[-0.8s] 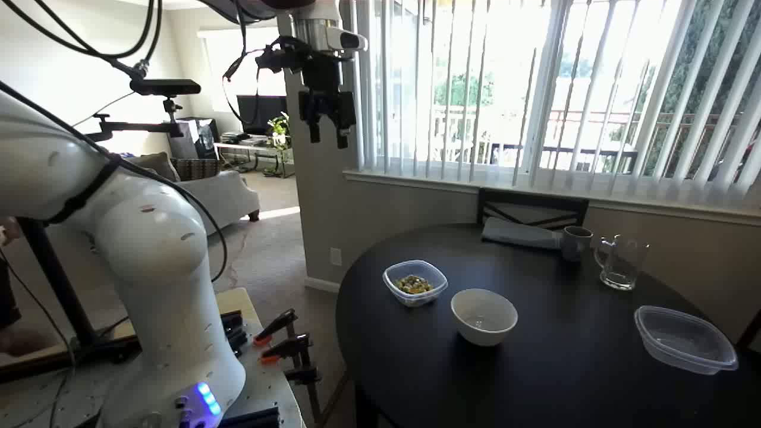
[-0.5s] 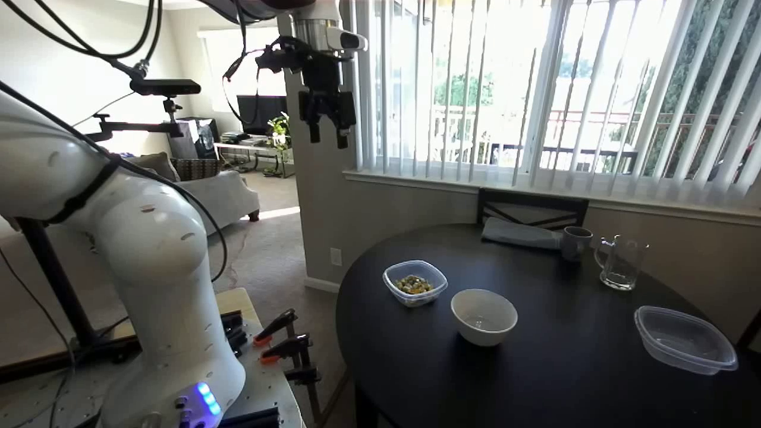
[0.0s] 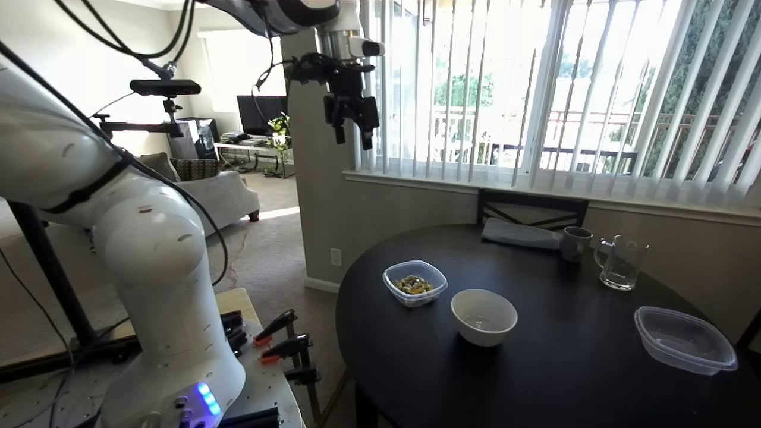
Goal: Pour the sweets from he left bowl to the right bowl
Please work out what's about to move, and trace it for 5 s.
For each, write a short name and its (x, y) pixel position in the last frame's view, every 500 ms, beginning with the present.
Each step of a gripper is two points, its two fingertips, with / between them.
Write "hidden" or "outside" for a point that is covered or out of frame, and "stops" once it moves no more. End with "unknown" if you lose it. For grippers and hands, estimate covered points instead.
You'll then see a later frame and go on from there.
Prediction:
small clear plastic bowl: (415, 283) (415, 283) (415, 283) (415, 283) (415, 283) (415, 283) (414, 283) (411, 281) (405, 277) (395, 272) (396, 263)
pile of gold sweets: (414, 285) (414, 285) (414, 285) (414, 285) (414, 285) (414, 285) (413, 285) (410, 283) (405, 279) (395, 276) (397, 268)
gripper: (367, 149)/(344, 144) (409, 189)/(390, 182) (418, 257)/(398, 251) (409, 290)/(389, 283) (411, 287)/(391, 280) (416, 295)/(397, 285) (428, 297)/(409, 285) (425, 299)/(413, 292) (421, 297)/(417, 295) (407, 284)/(406, 283) (396, 273)/(395, 272)

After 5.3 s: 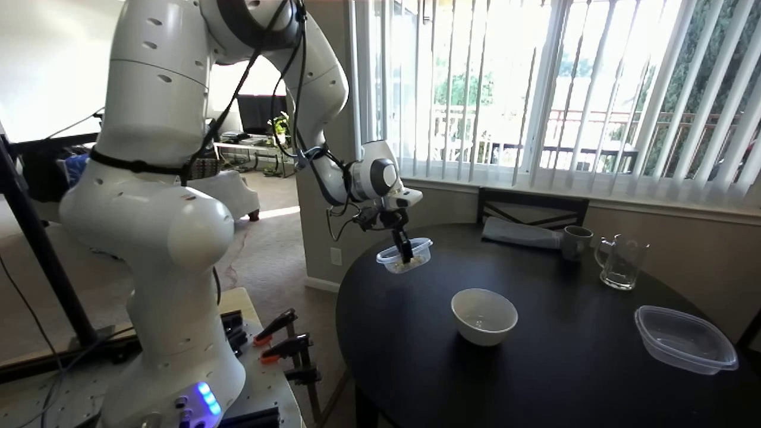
small clear plastic bowl: (404, 256) (430, 253) (461, 250) (484, 253) (491, 270) (491, 271) (490, 264) (491, 263) (496, 264) (502, 267) (504, 267)
pile of gold sweets: (405, 262) (431, 260) (463, 262) (485, 271) (491, 291) (491, 293) (489, 289) (489, 288) (489, 296) (483, 314) (480, 319)
gripper: (408, 264)/(407, 264) (428, 258)/(428, 258) (457, 251)/(457, 251) (477, 252)/(478, 252) (483, 268)/(483, 269) (480, 265)/(481, 265) (475, 256)/(476, 257) (472, 252)/(473, 253) (477, 250)/(478, 251) stops

